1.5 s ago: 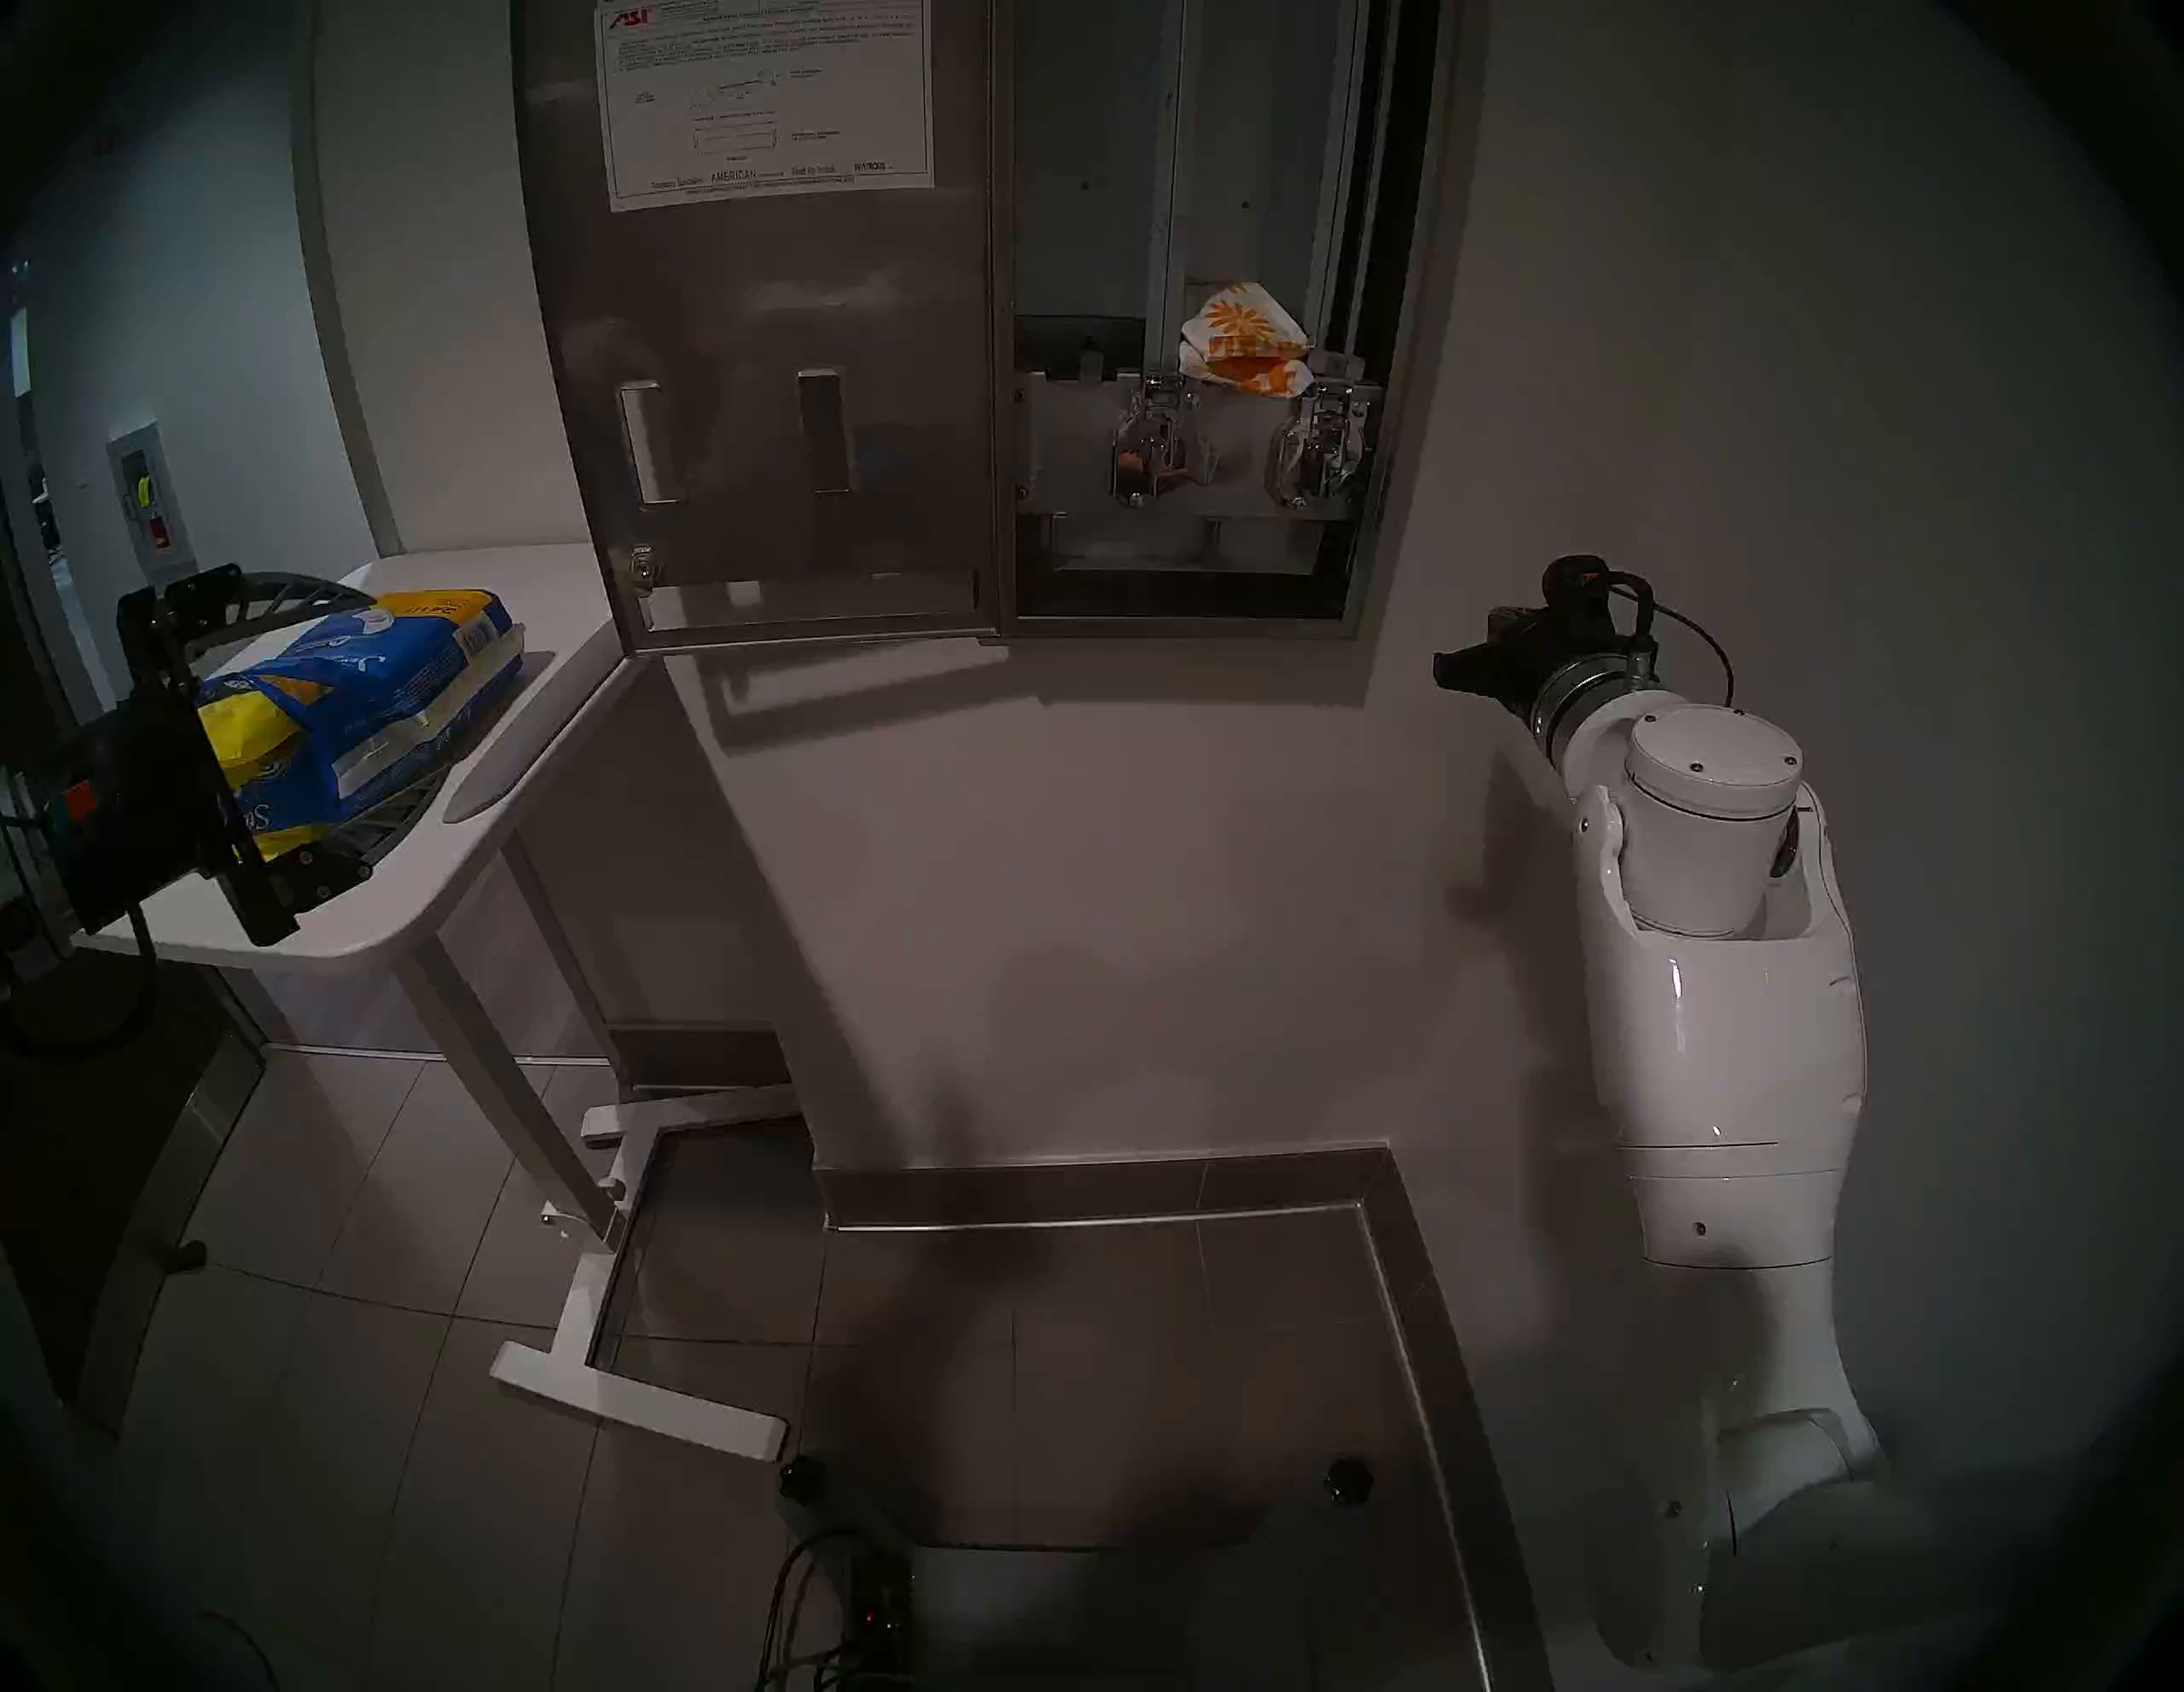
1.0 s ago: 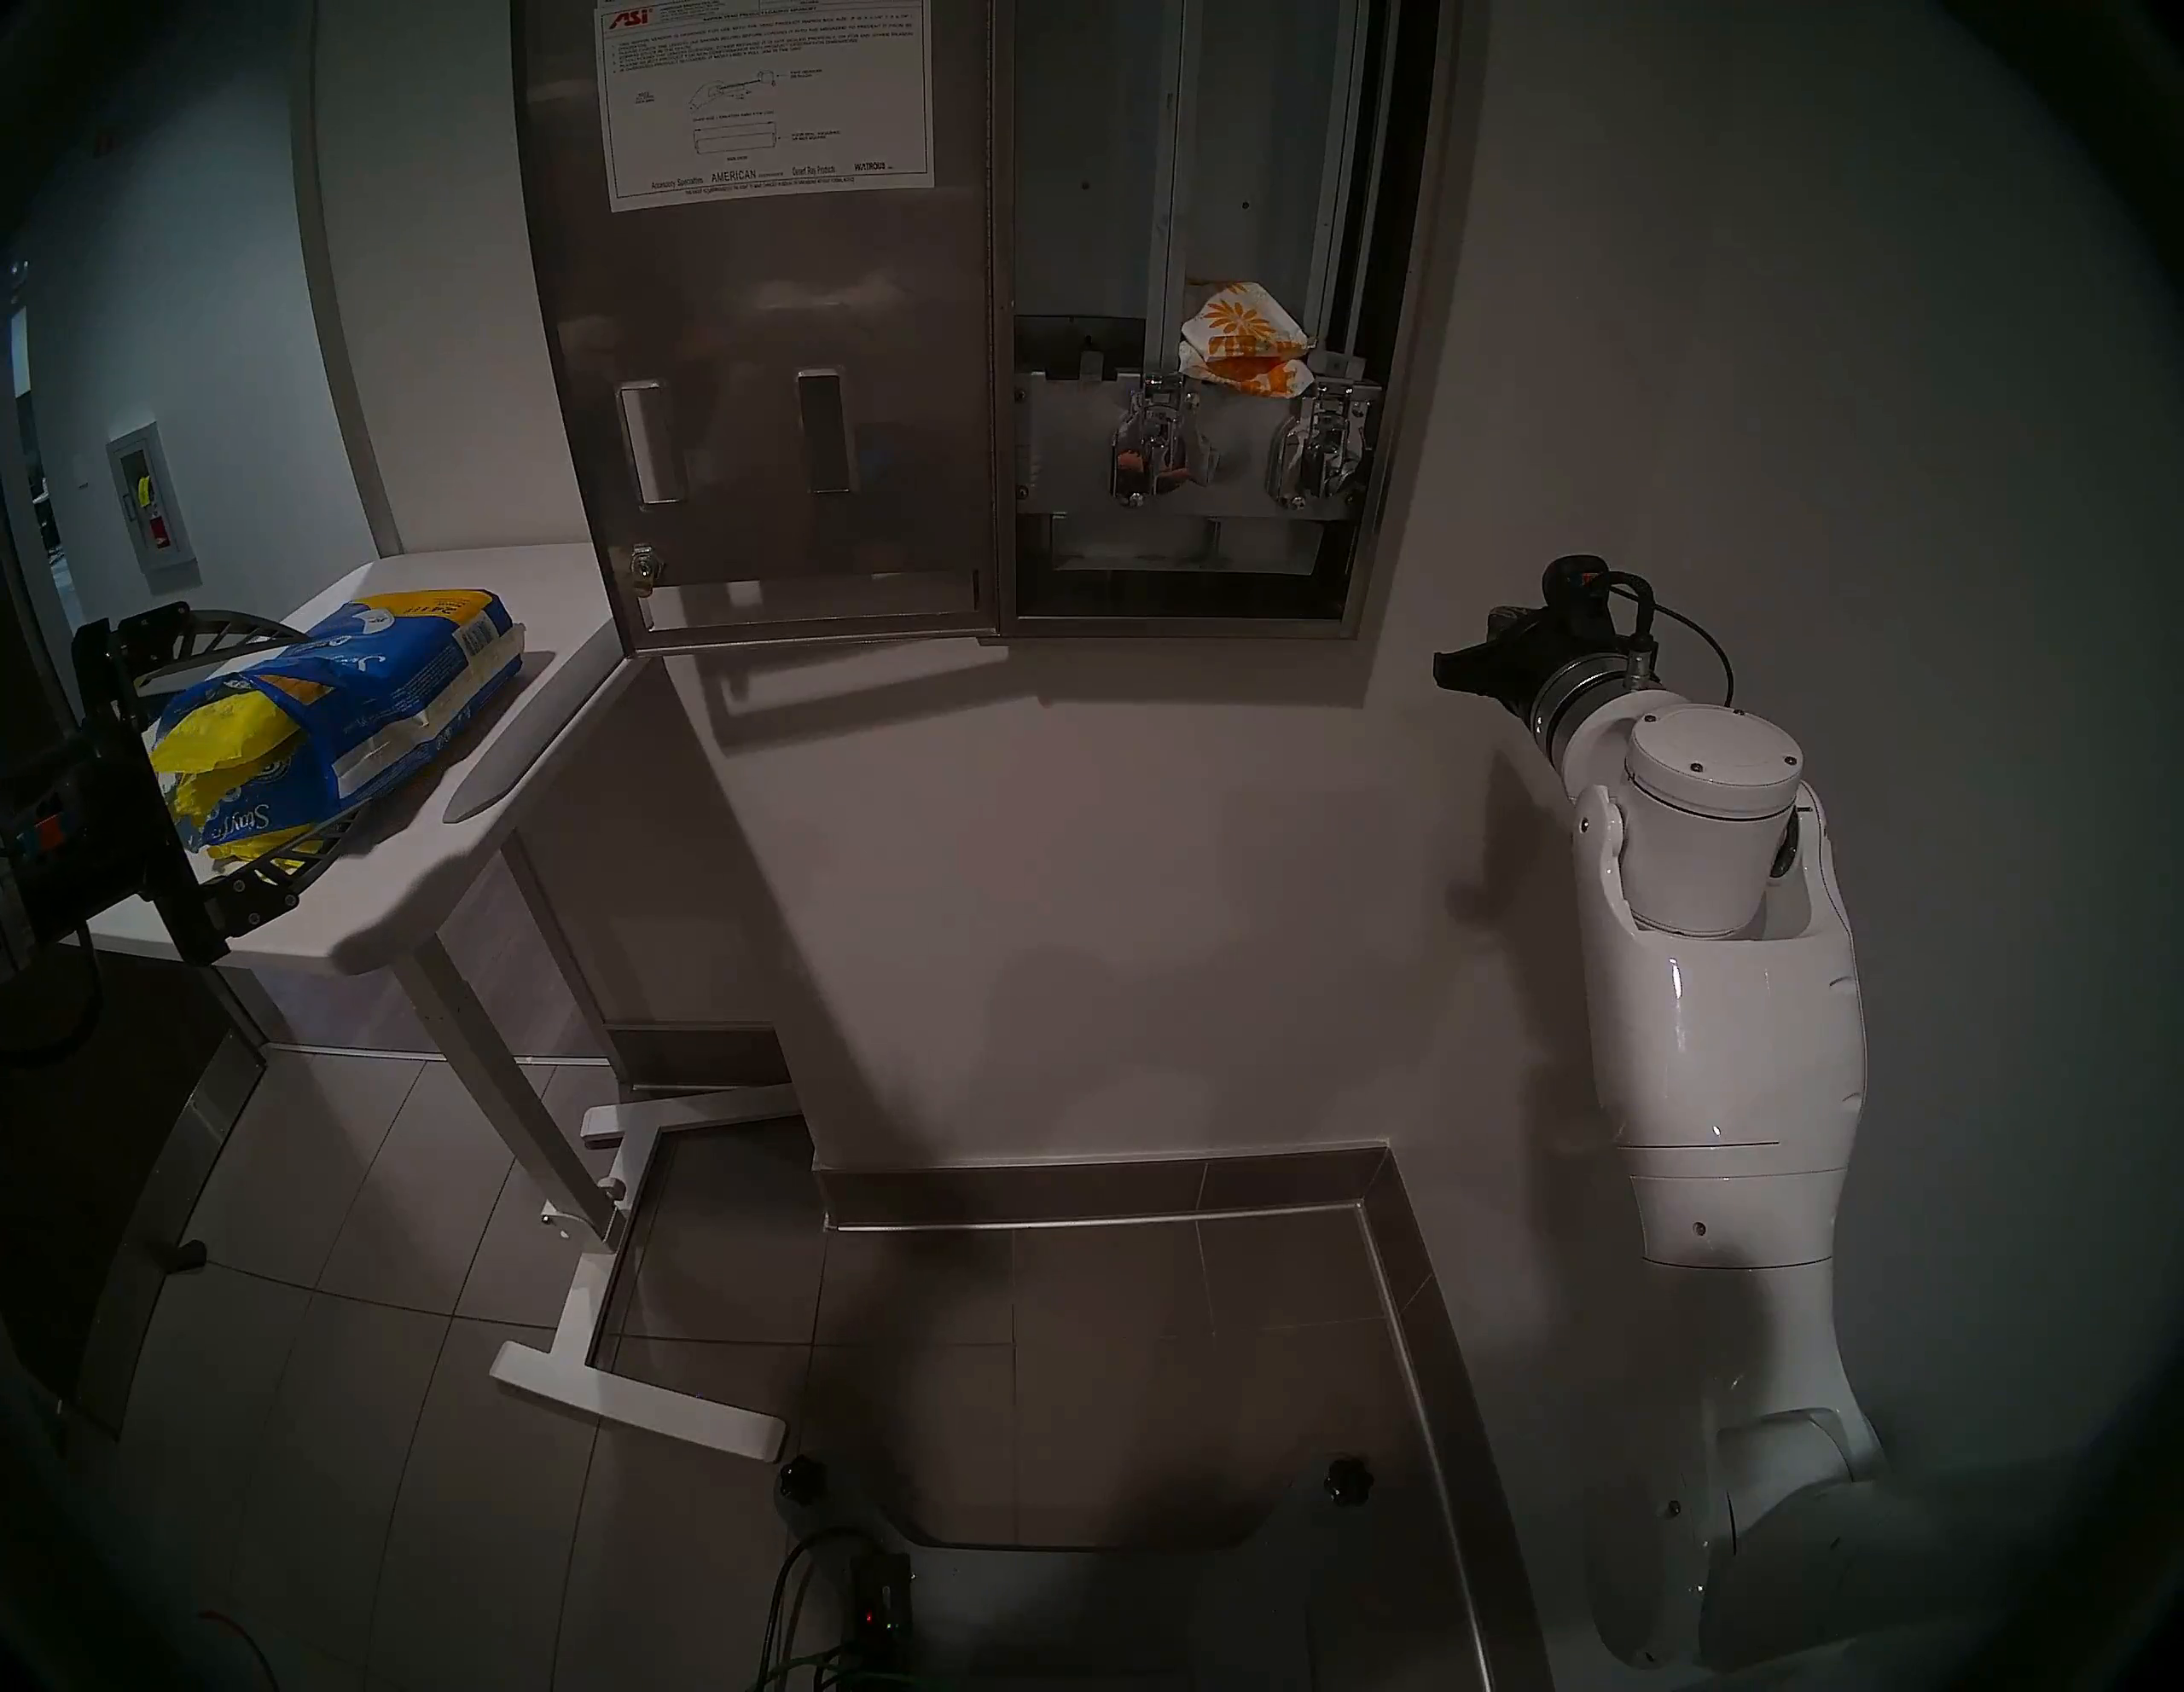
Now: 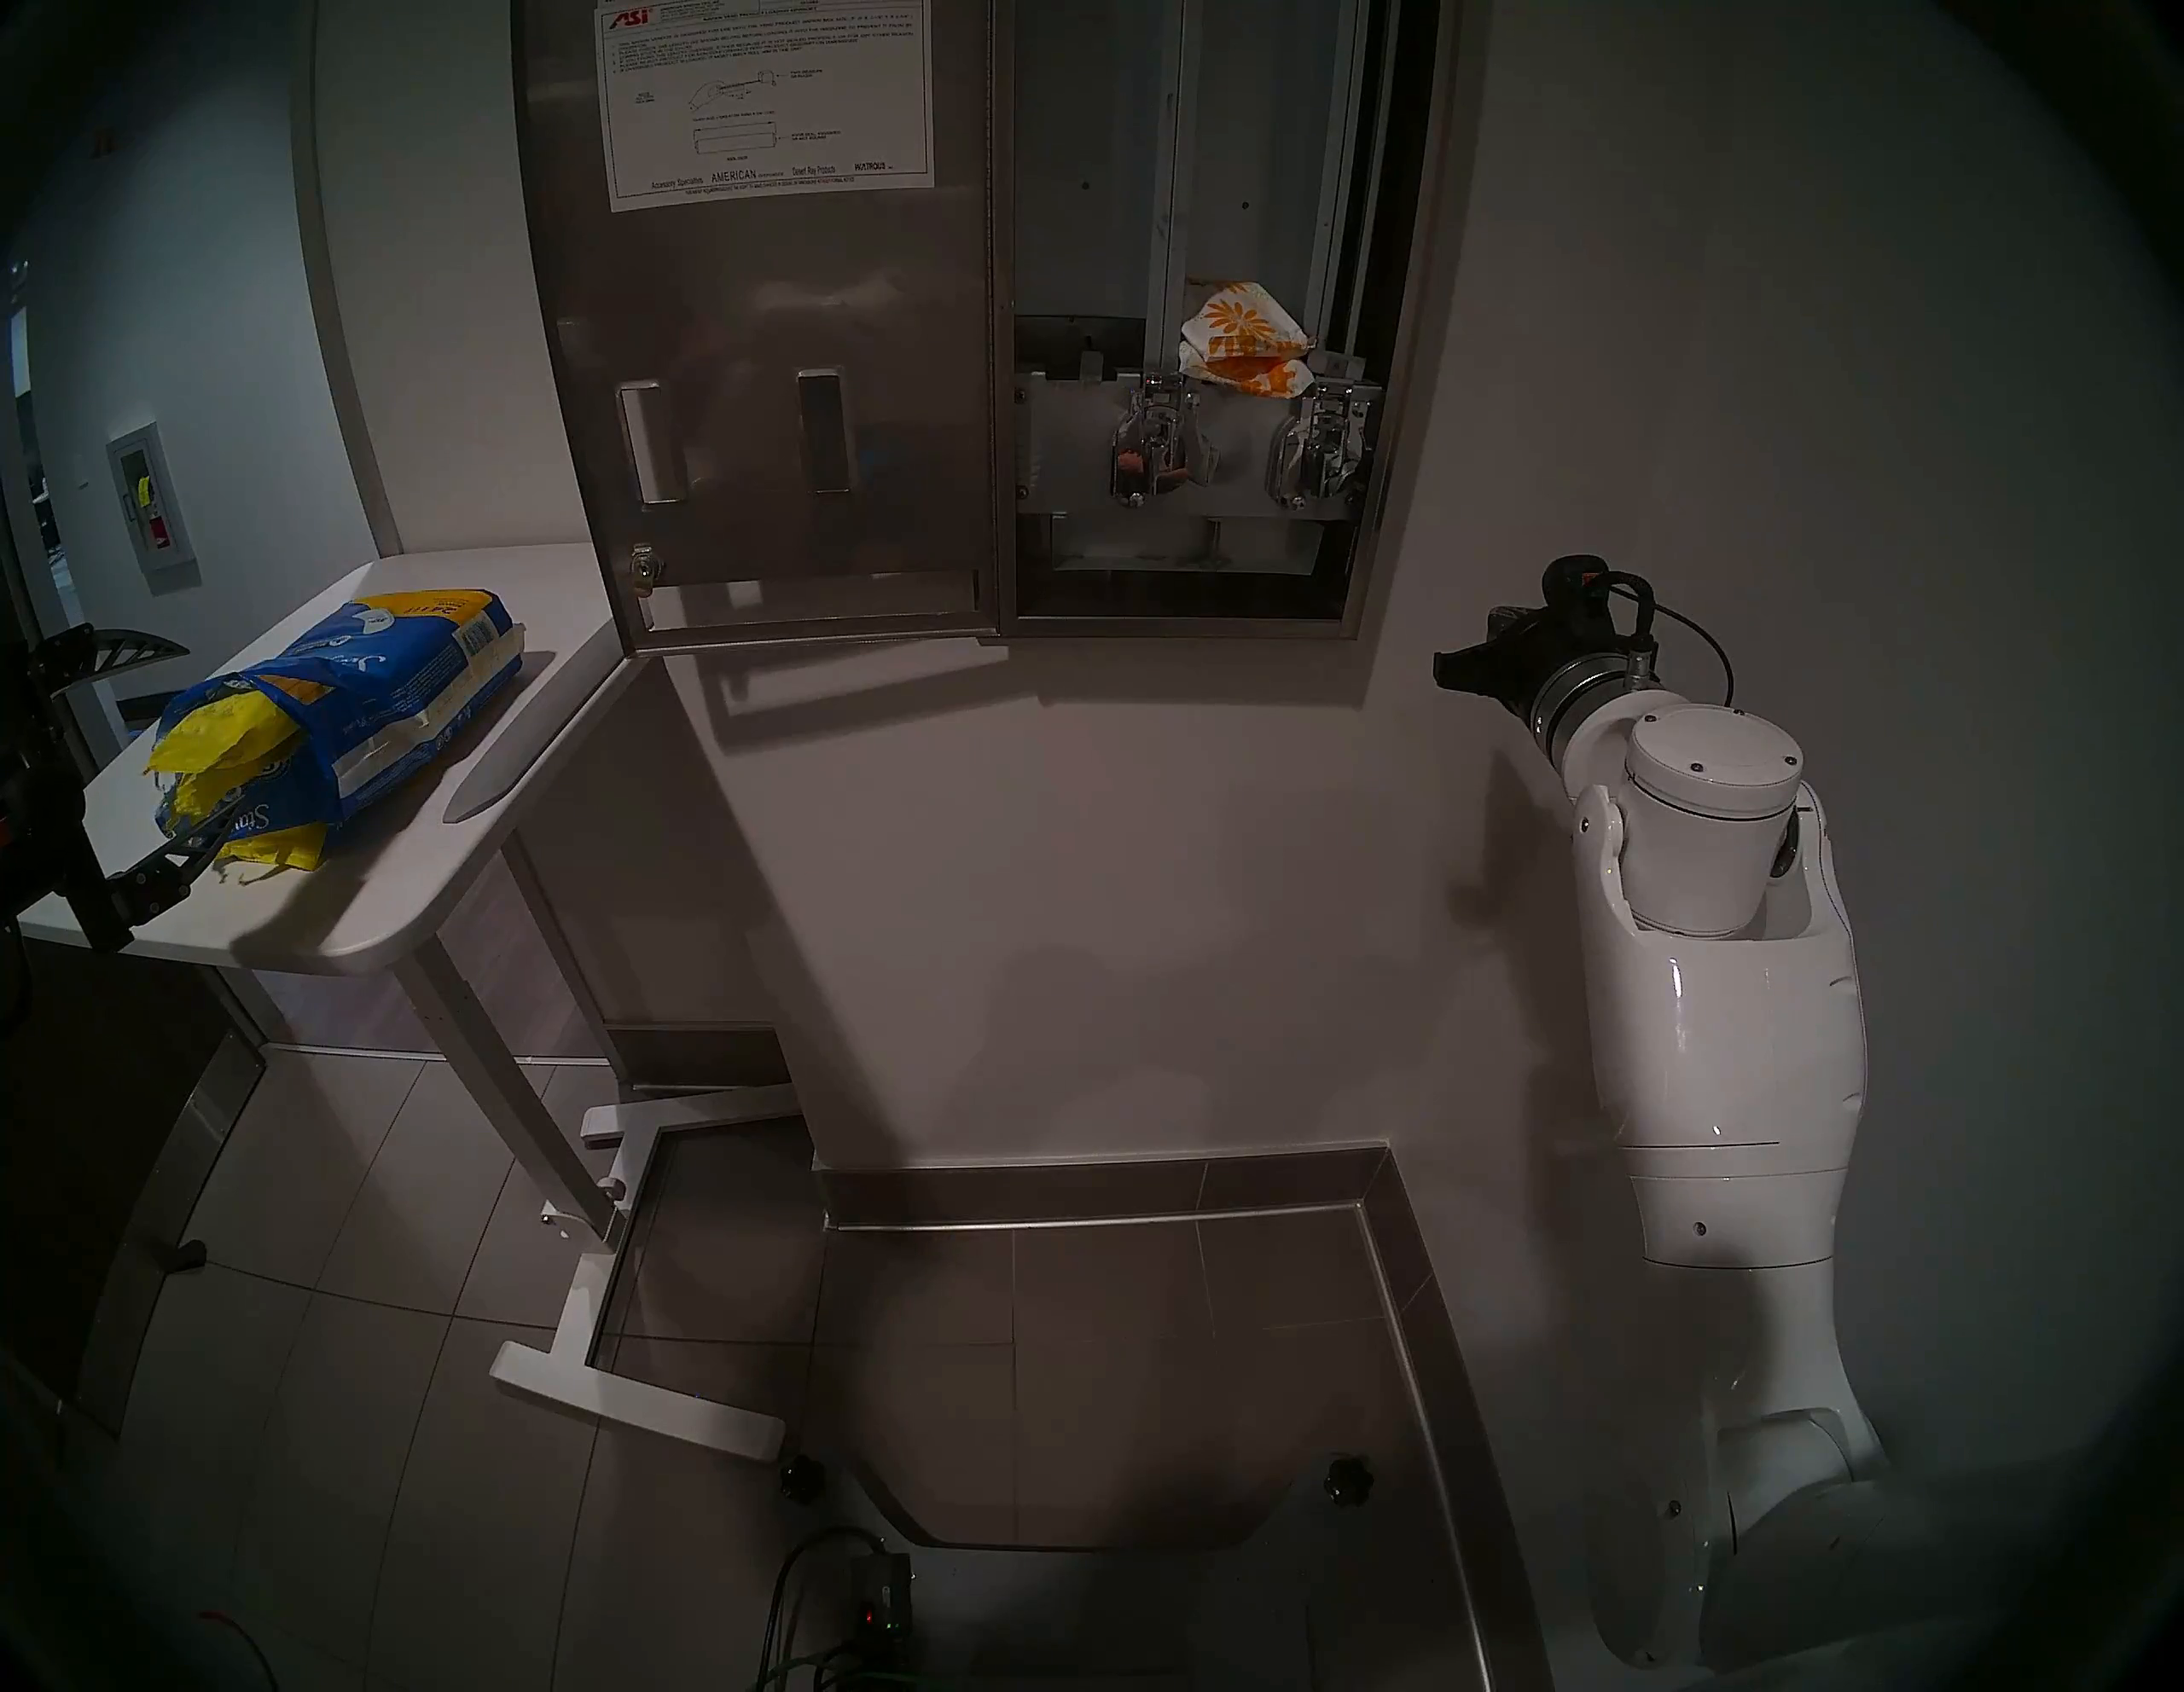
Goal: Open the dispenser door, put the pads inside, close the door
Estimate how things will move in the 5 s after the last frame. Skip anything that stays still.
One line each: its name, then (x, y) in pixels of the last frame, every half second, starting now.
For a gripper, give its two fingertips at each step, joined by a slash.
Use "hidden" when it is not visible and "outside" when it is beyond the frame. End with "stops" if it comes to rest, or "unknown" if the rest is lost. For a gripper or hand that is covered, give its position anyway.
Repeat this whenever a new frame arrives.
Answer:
robot's left gripper: (140, 682)/(176, 828) (132, 670)/(152, 815) (132, 662)/(142, 808) outside/(127, 760) outside/(124, 736) outside/(124, 730) outside/(126, 767) outside/(118, 817) outside/(118, 833) outside/(125, 862) outside/(125, 852)

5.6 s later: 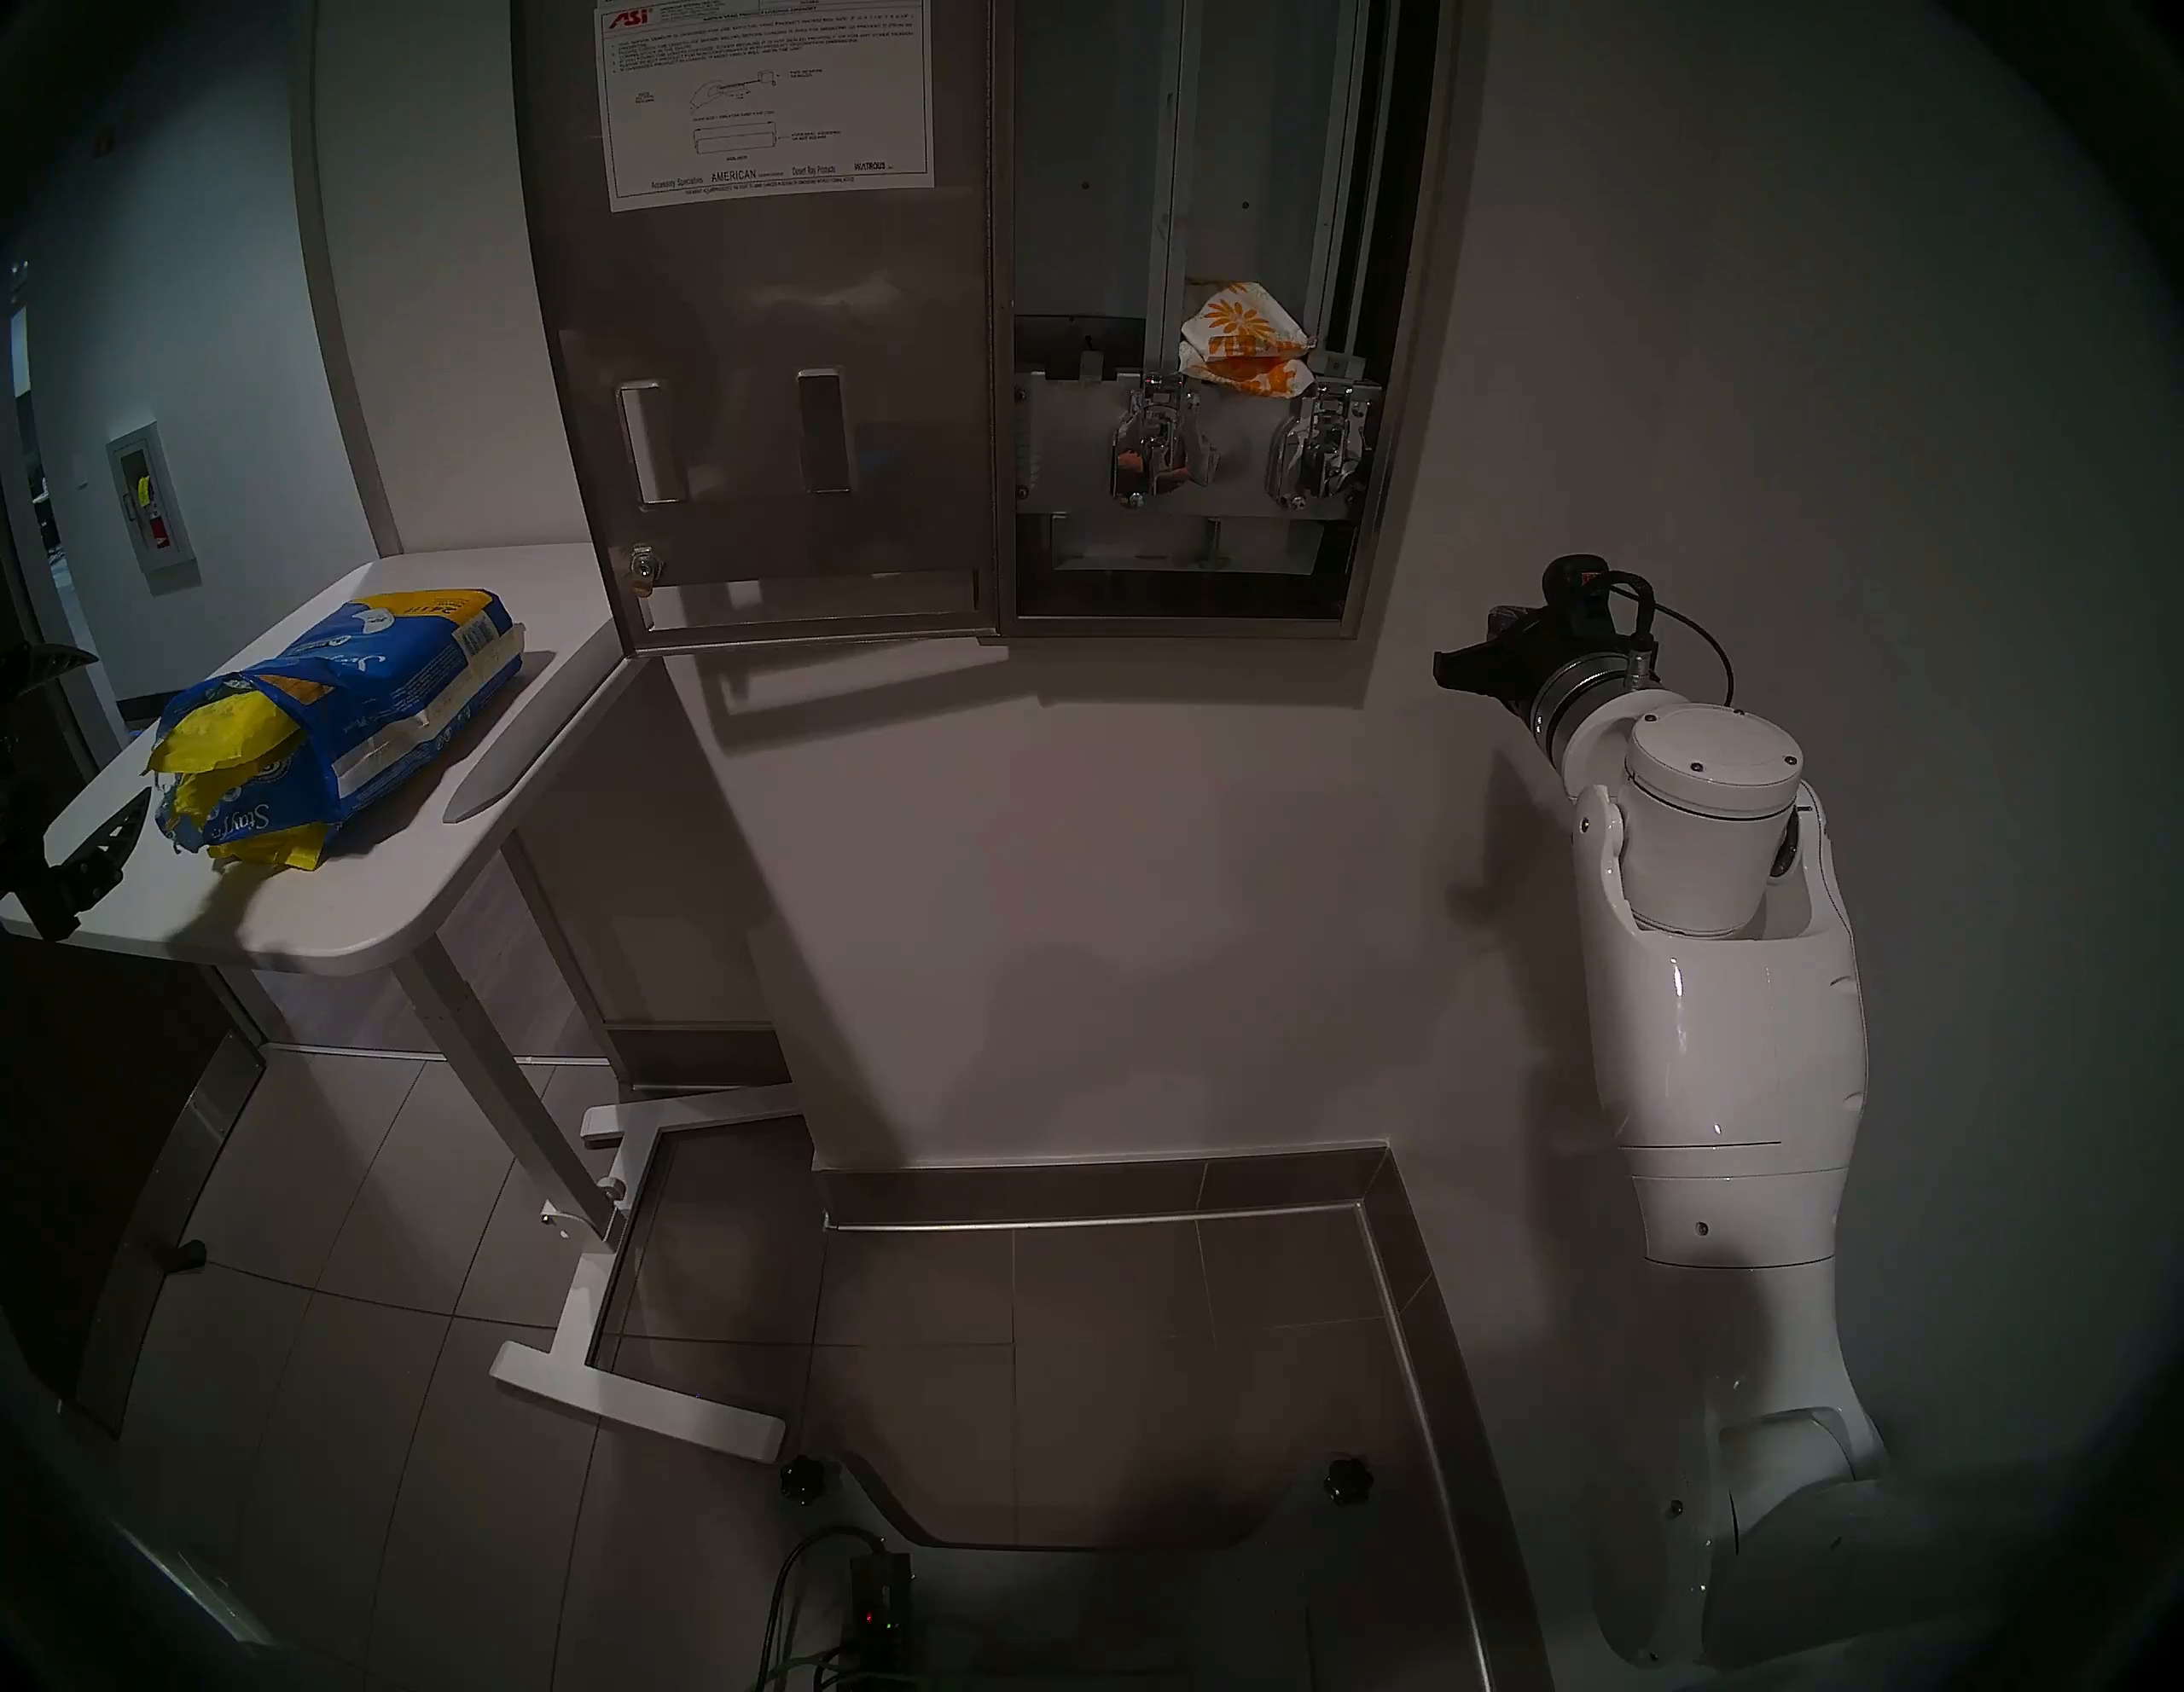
robot's left gripper: outside/(124, 821) outside/(123, 812) outside/(130, 798) outside/(139, 785) outside/(132, 823) (131, 682)/(152, 802) (136, 675)/(167, 797) (140, 681)/(175, 801) (149, 683)/(193, 804) stops

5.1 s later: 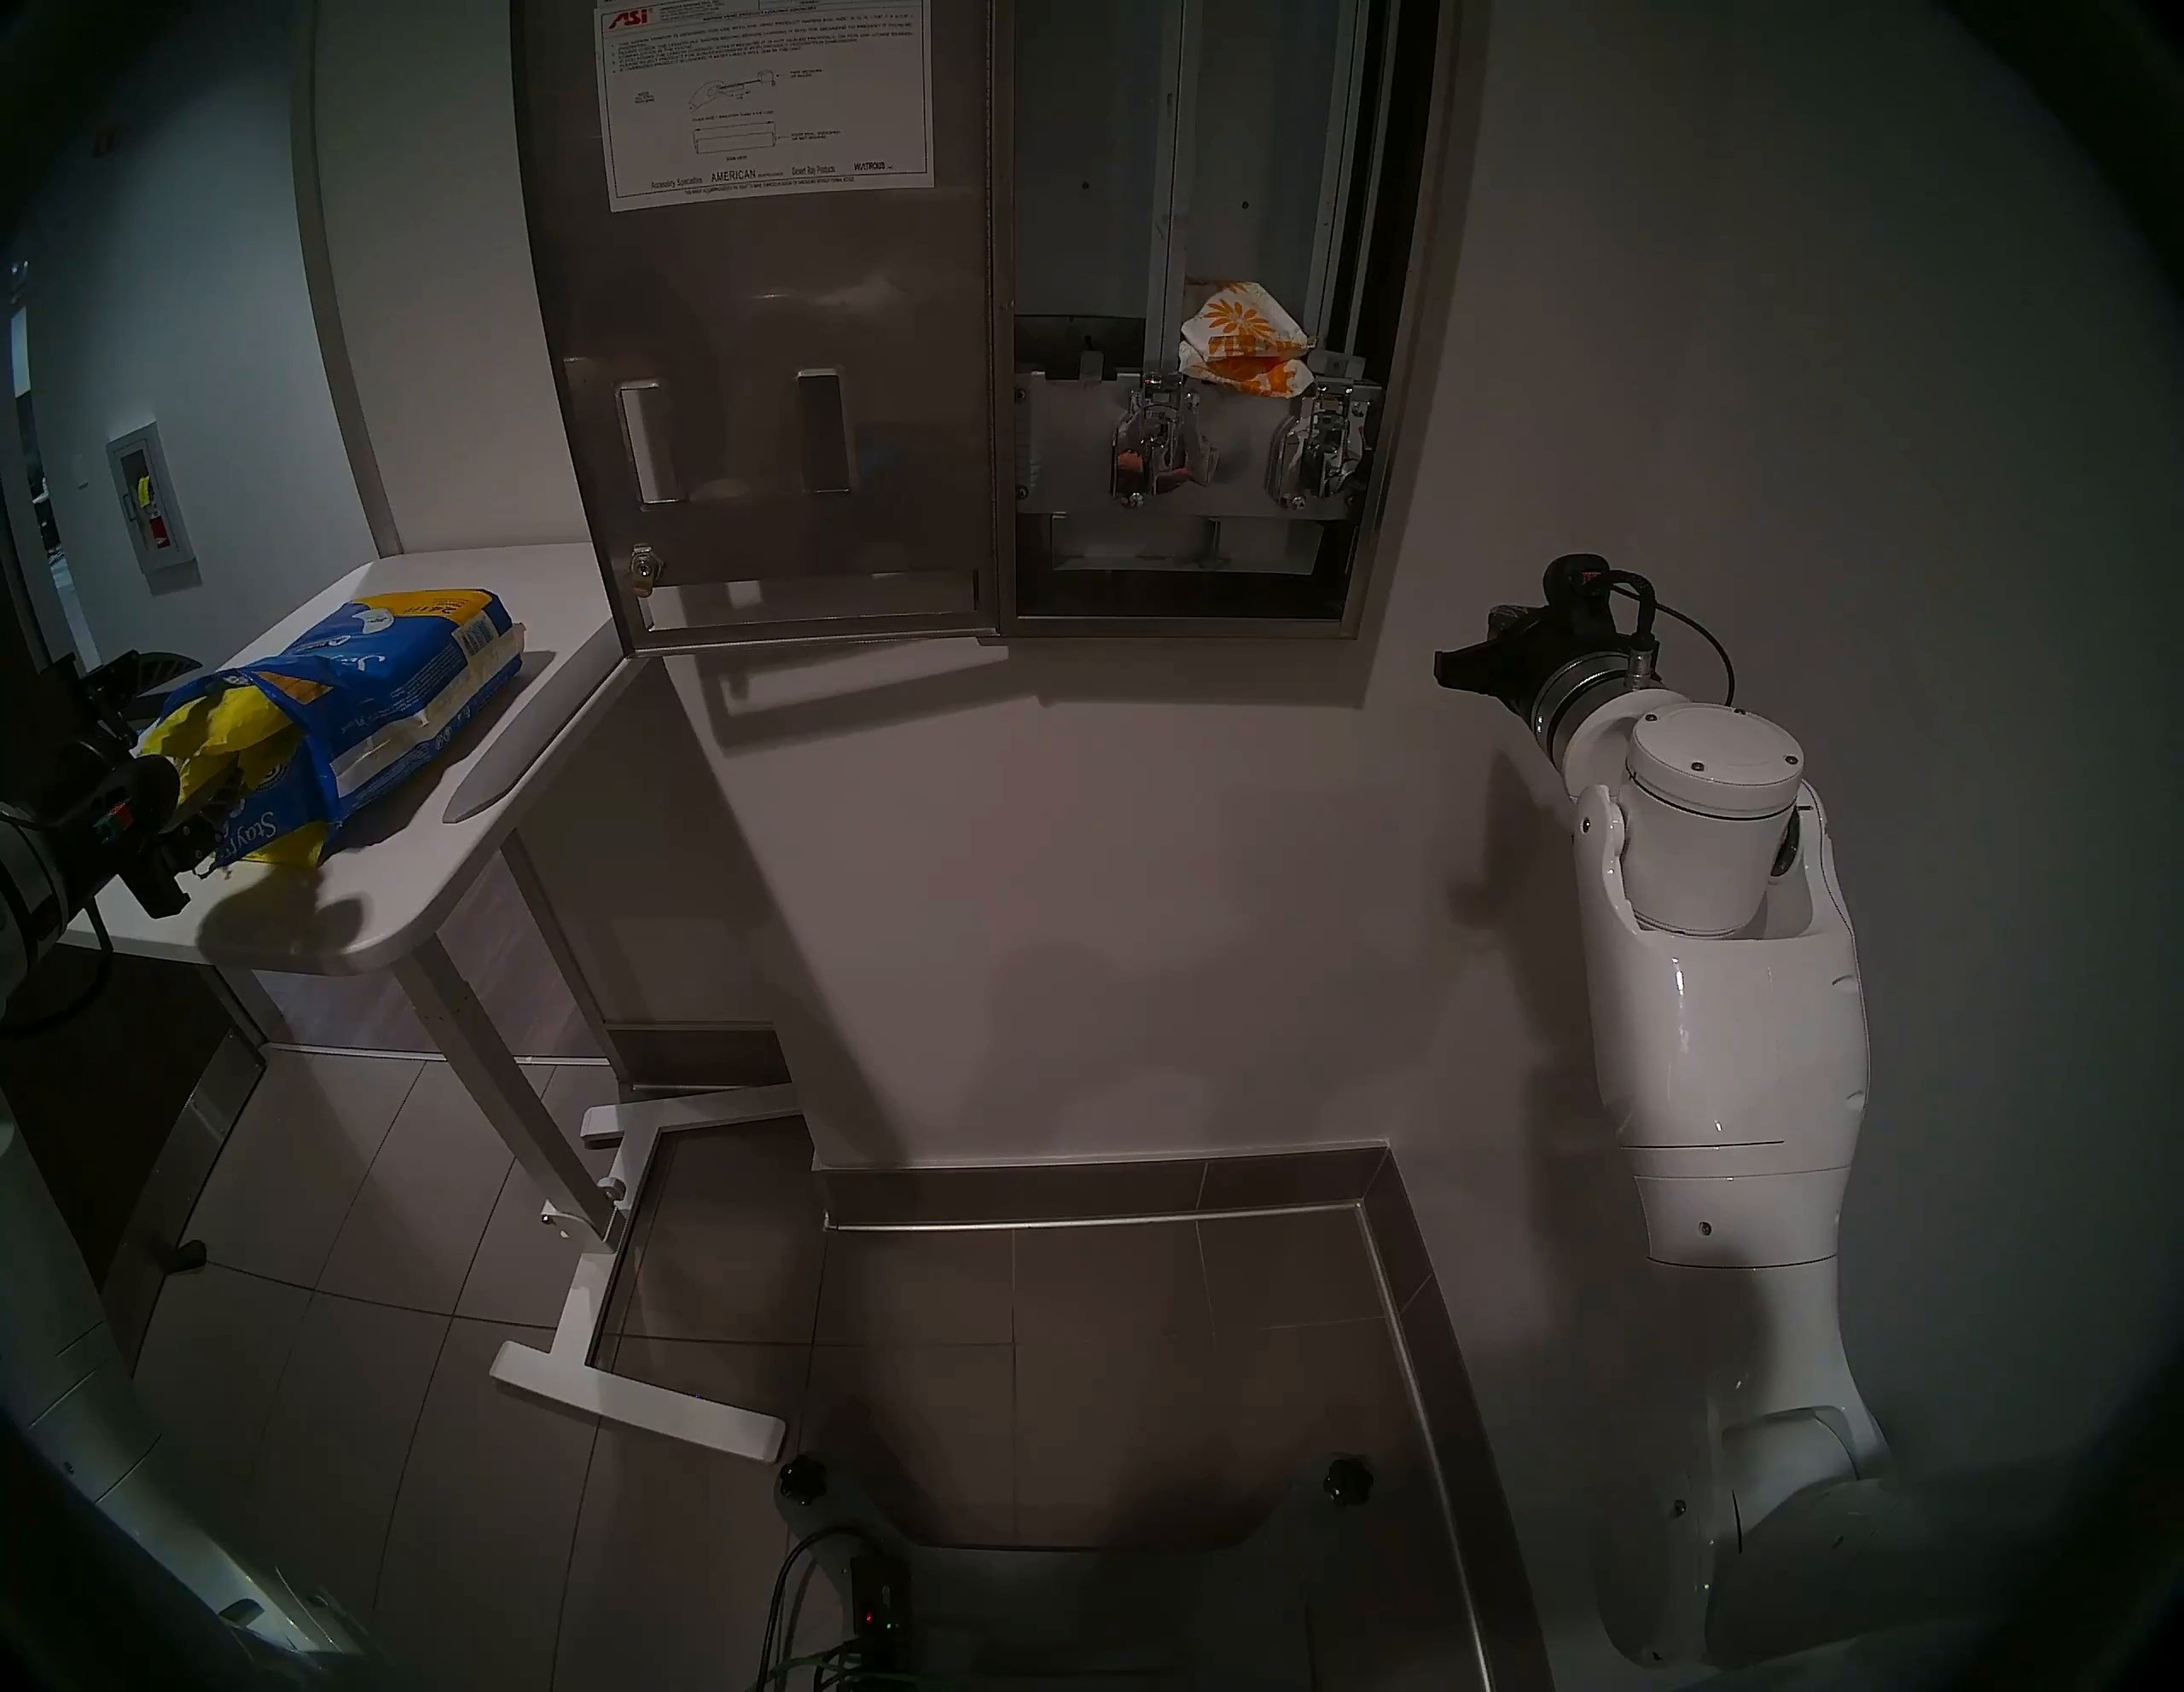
yellow wrapped pad: (242, 713) (239, 722) (237, 730) (225, 744) (229, 723) (260, 649) (291, 578) (311, 545) (401, 491) (491, 437) (705, 442)
robot's left gripper: (159, 694)/(194, 788) (163, 714)/(180, 760) (156, 758)/(158, 763) (129, 798)/(130, 803) (136, 781)/(137, 786) (162, 721)/(164, 726) (187, 636)/(190, 641) (186, 617)/(189, 622) (191, 604)/(194, 609) (314, 488)/(317, 495) (556, 452)/(559, 461)

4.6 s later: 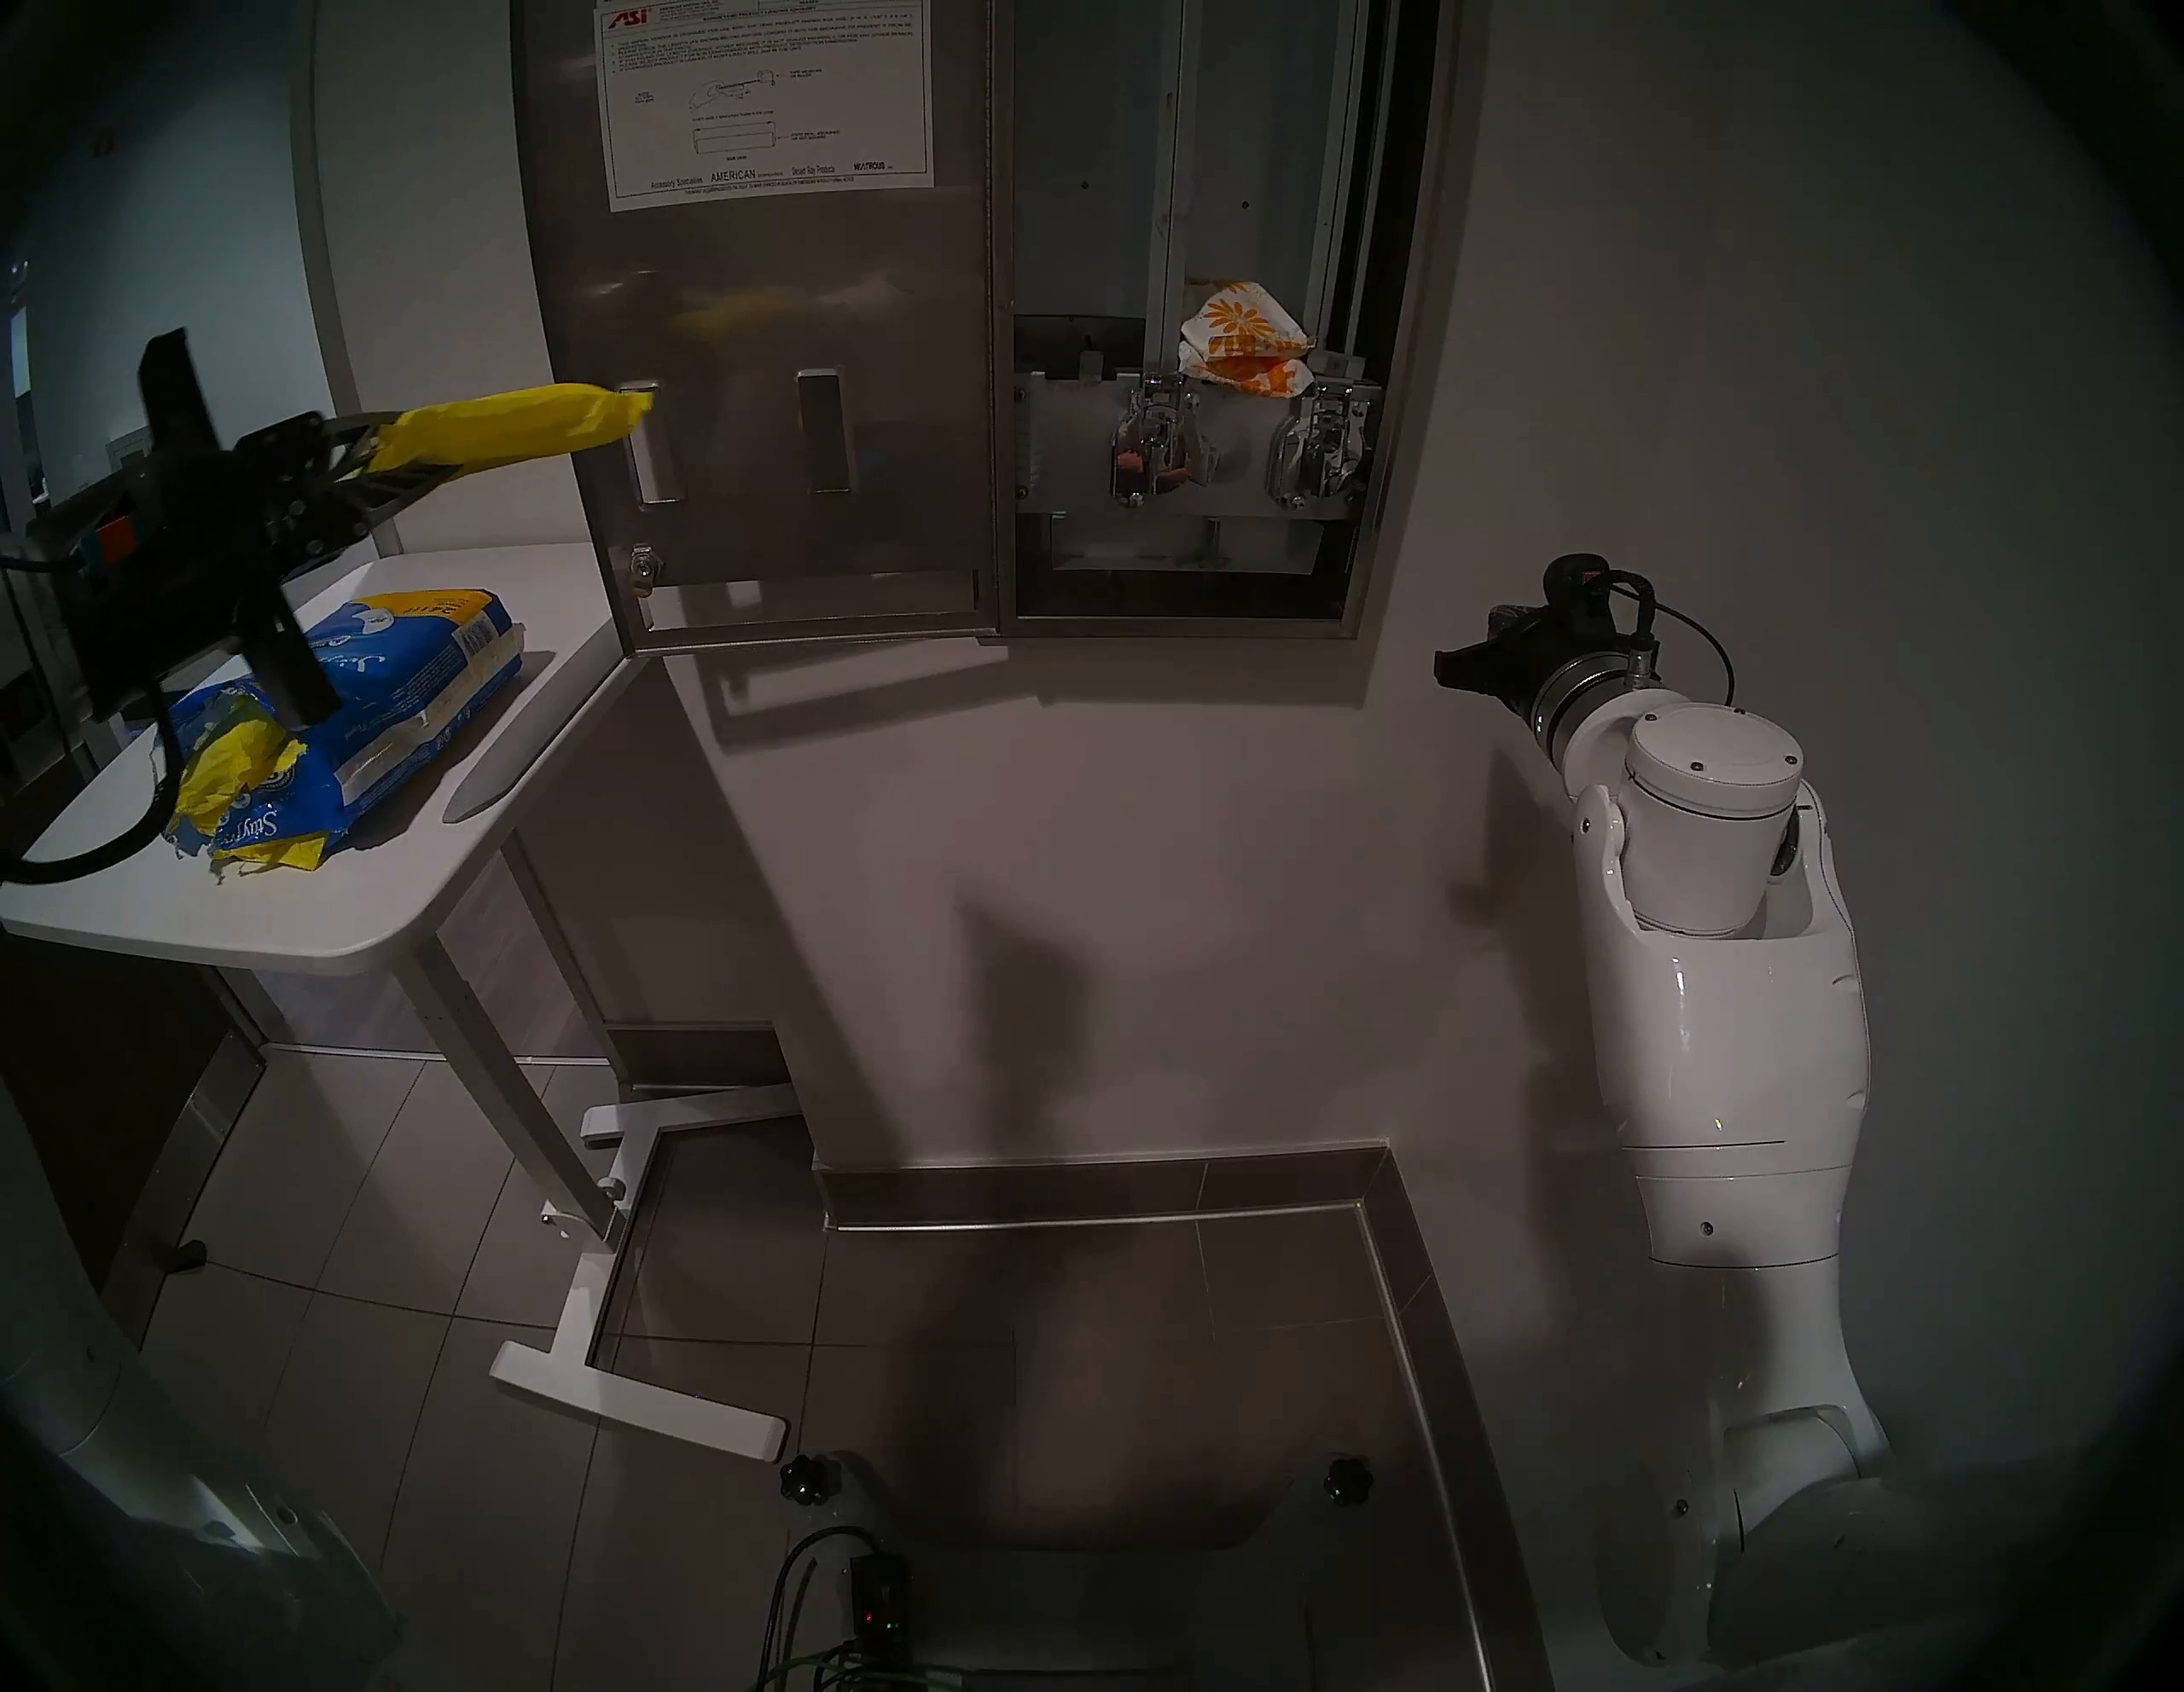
yellow wrapped pad: (508, 426) (754, 446) (949, 464) (1044, 467) (1044, 410) (1040, 330) (1037, 249) (1074, 201) (1114, 246) (1139, 303) (1127, 289)
robot's left gripper: (355, 470)/(359, 477) (607, 455)/(609, 463) (809, 471)/(811, 480) (909, 473)/(910, 481) (919, 429)/(920, 436) (904, 342)/(907, 349) (924, 272)/(926, 279) (945, 219)/(948, 226) (989, 250)/(991, 257) (1063, 329)/(1065, 336) (1069, 292)/(1071, 298)

